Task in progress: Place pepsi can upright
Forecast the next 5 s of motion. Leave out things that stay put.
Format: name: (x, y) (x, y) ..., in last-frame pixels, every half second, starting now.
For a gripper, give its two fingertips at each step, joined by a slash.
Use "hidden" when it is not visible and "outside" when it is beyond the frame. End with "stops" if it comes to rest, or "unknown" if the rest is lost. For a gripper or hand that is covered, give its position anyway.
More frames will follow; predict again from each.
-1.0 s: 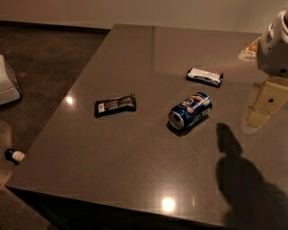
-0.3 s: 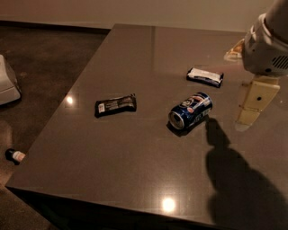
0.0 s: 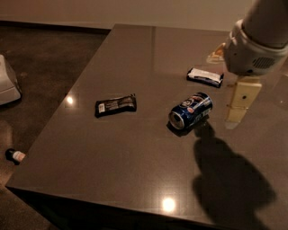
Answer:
blue pepsi can: (190, 111) (190, 111) (190, 111) (190, 111) (191, 112) (195, 109) (201, 99) (203, 91) (200, 86) (191, 86) (187, 89)
robot gripper: (208, 61)/(230, 126) (186, 68)/(219, 128) (174, 79)/(211, 131) (167, 91)/(203, 135) (169, 102)/(196, 133) (174, 103)/(191, 125) (182, 89)/(195, 113) (187, 74)/(194, 98) (189, 64)/(191, 87) (188, 62)/(185, 82) (188, 65)/(182, 84)

